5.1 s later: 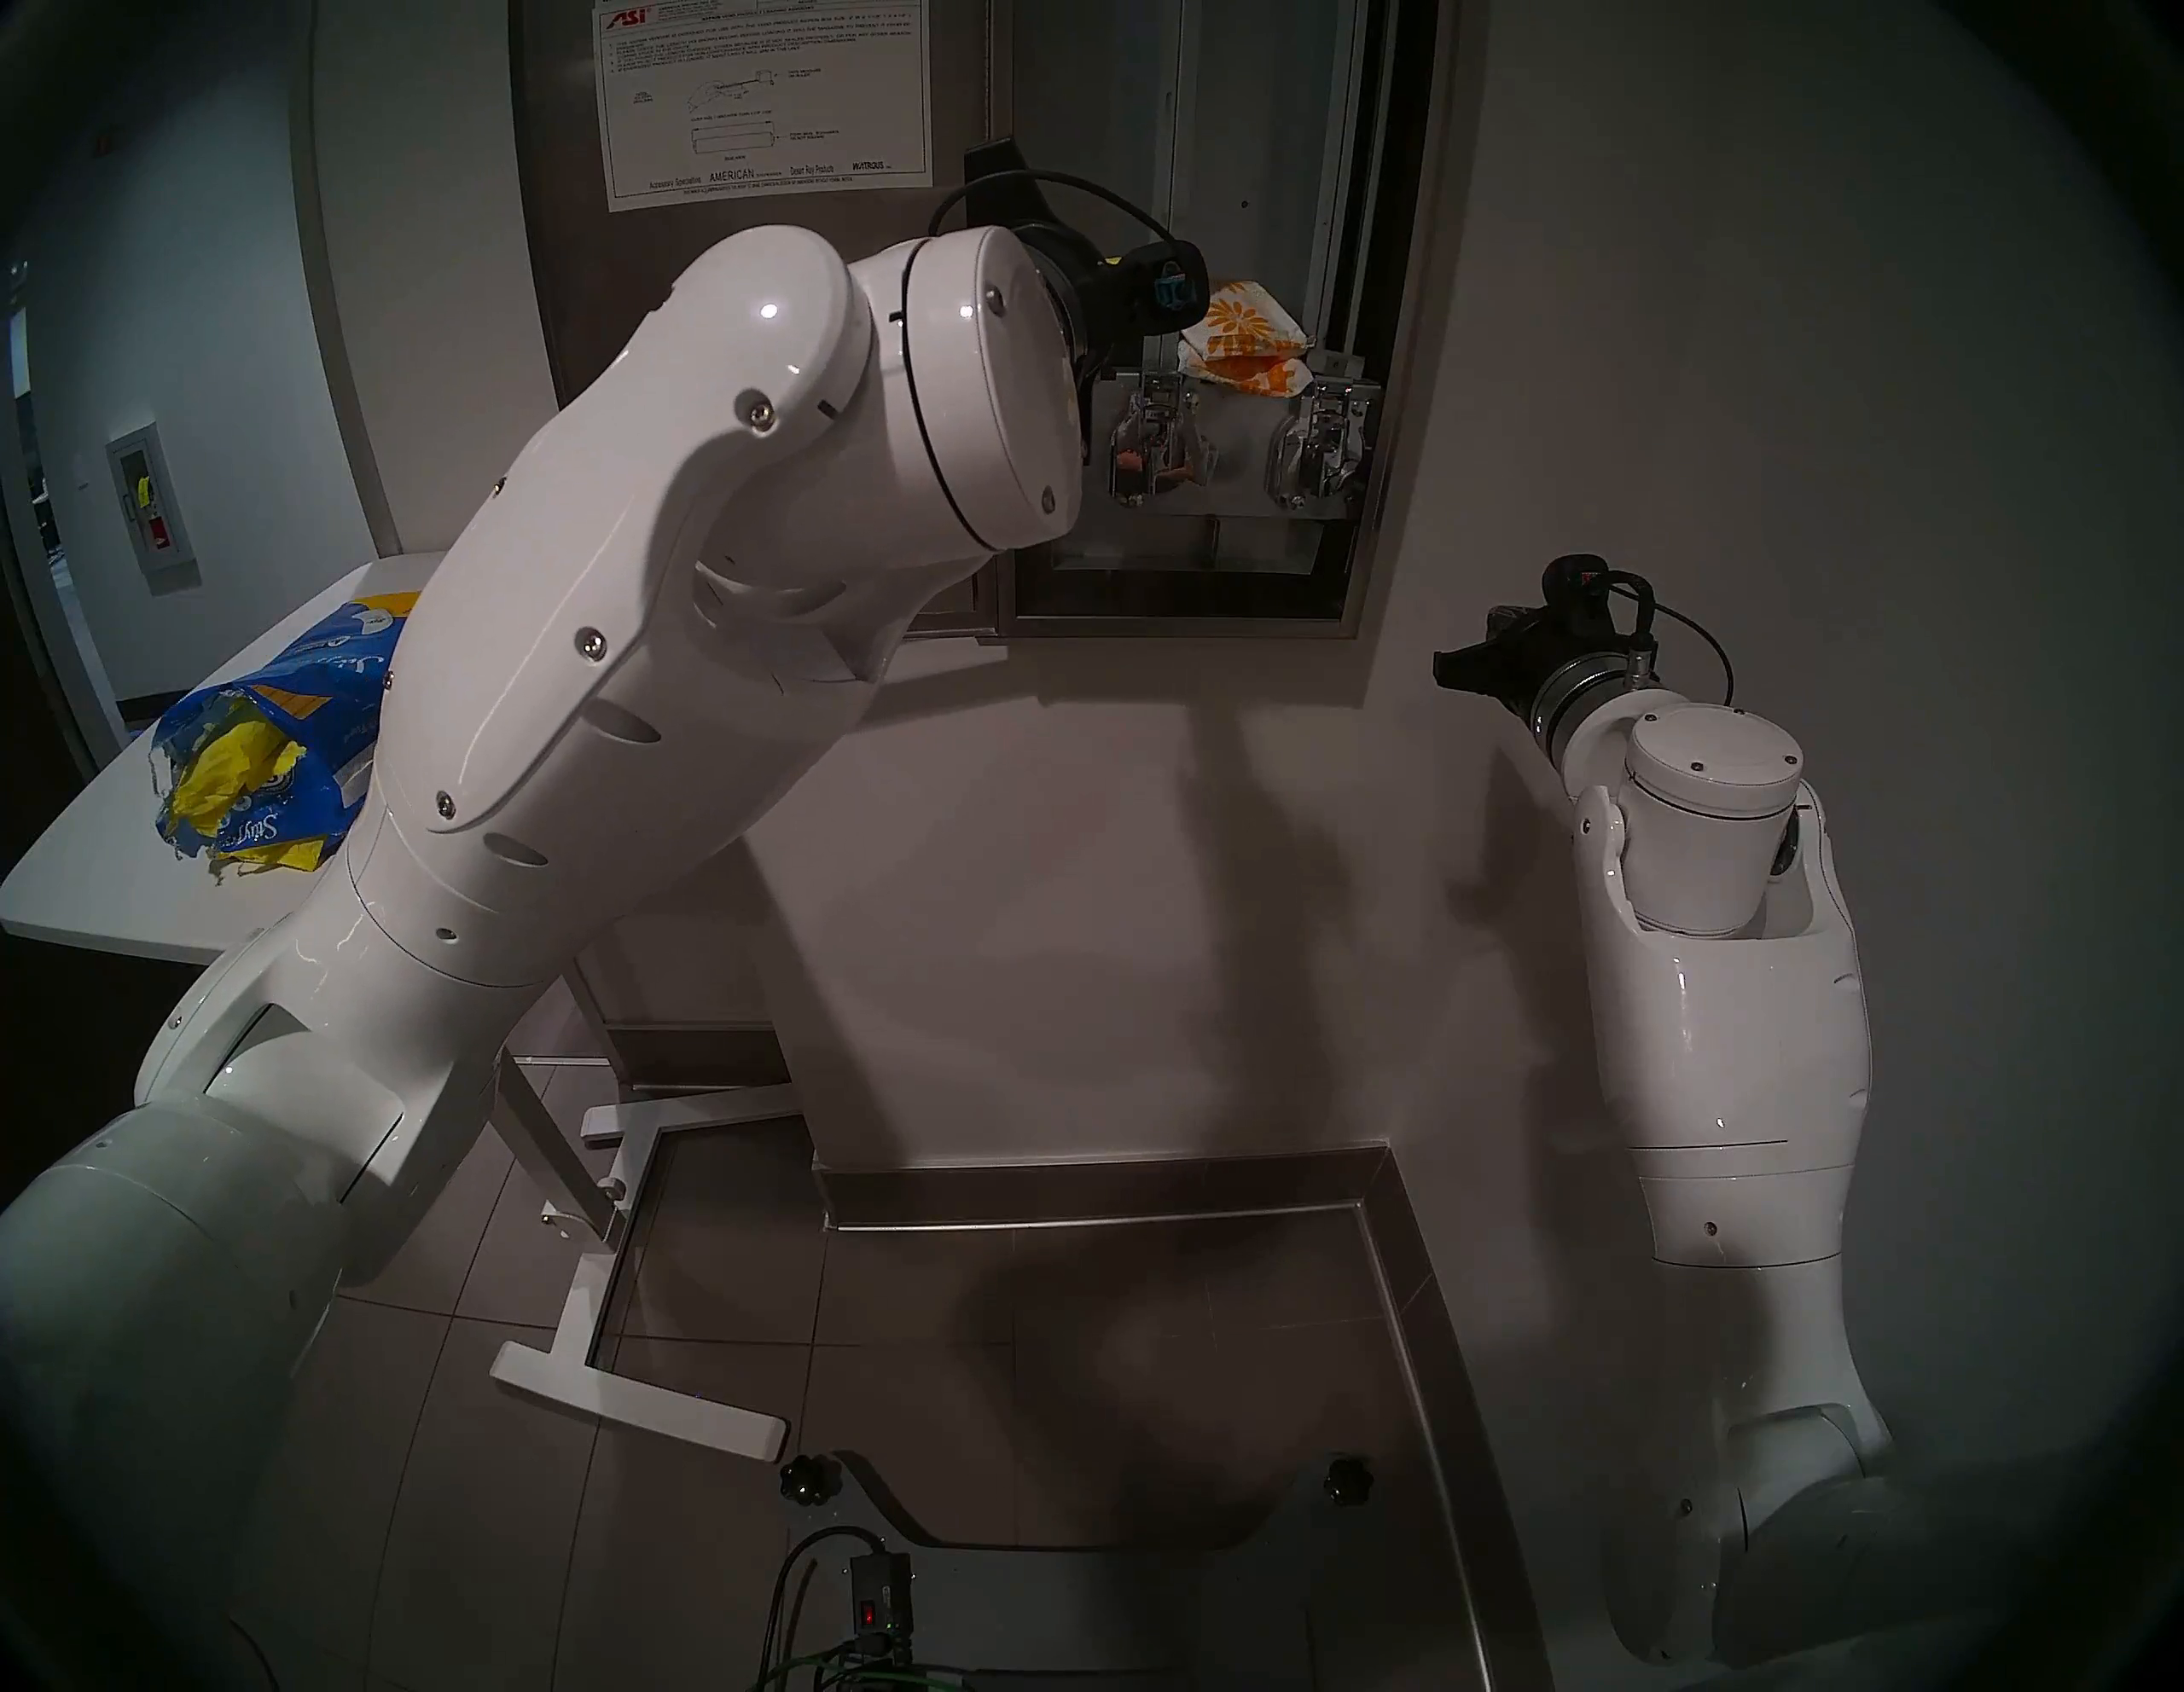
yellow wrapped pad: (1123, 283) (1116, 300) (1110, 317) (1105, 328) stops
robot's left gripper: (1062, 288)/(1063, 294) (988, 302)/(989, 307) (1045, 329)/(1046, 334) (1047, 311)/(1048, 316) (1032, 307)/(1033, 312) (1055, 304)/(1056, 309) (1057, 319)/(1057, 324) (1061, 333)/(1061, 338) (1072, 333)/(1072, 338) (1062, 333)/(1062, 338) (1092, 335)/(1092, 340)

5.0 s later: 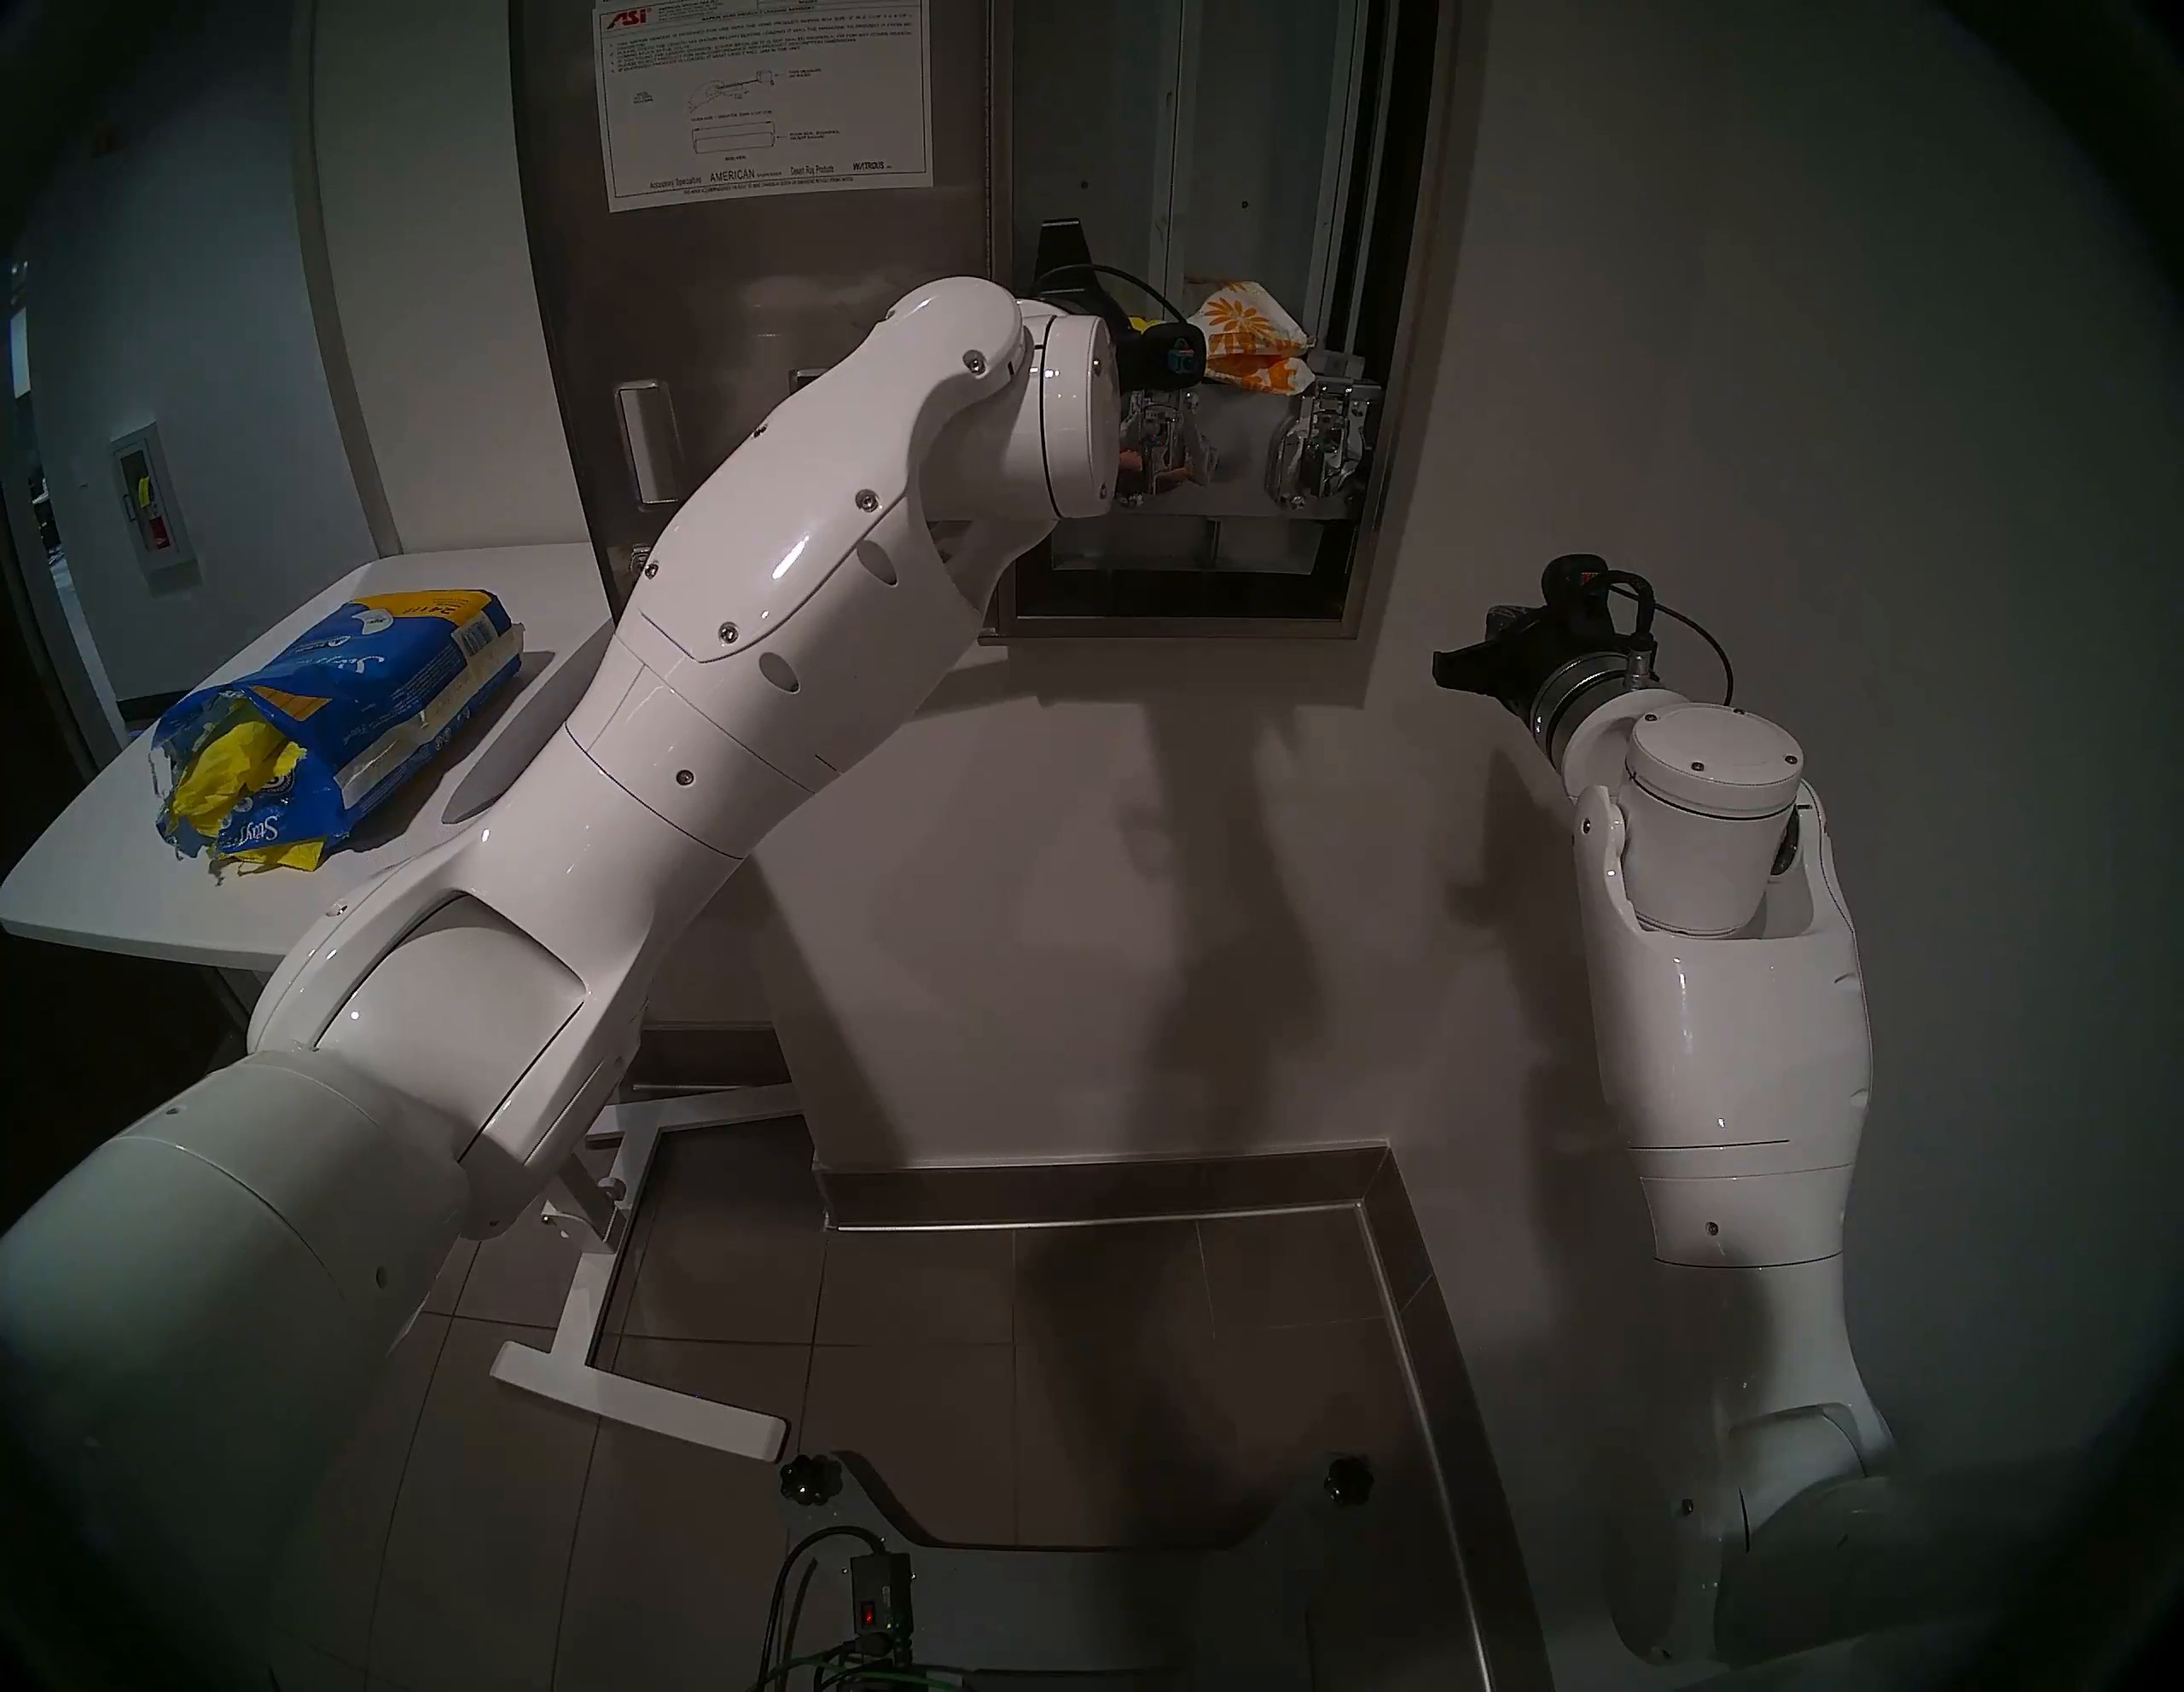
robot's left gripper: (1092, 335)/(1092, 340) (1097, 339)/(1100, 376) (1075, 353)/(1075, 358) (1053, 350)/(1053, 354) (1065, 349)/(1065, 353) (1102, 266)/(1106, 385) (1120, 325)/(1127, 453) (1173, 254)/(1195, 403) (1180, 33)/(1228, 222) outside/(1036, 158) (769, 7)/(831, 181)

